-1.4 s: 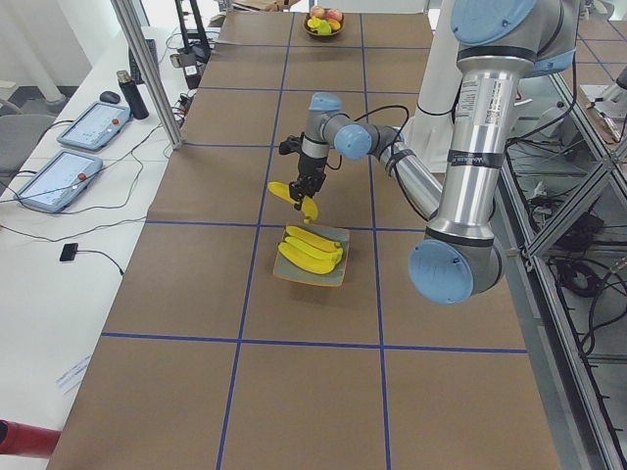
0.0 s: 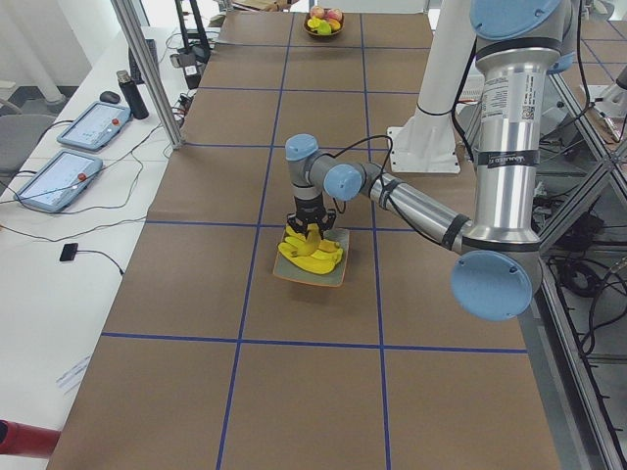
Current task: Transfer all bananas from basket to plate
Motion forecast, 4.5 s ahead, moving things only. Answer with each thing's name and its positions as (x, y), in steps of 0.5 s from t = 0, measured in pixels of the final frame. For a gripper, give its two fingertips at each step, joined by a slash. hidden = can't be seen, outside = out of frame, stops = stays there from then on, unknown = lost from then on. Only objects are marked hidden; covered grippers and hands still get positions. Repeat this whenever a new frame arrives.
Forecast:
robot's left gripper: (309, 240)/(322, 238) (309, 244)/(324, 243) (303, 243)/(331, 242) (282, 239)/(307, 223) (271, 282)/(285, 255) (279, 333)/(286, 299) (288, 337)/(294, 303) (298, 344)/(303, 309) (304, 348)/(308, 313) (304, 348)/(308, 313)
robot's right gripper: (289, 5)/outside (289, 3)/outside (290, 2)/outside (293, 3)/outside outside outside stops

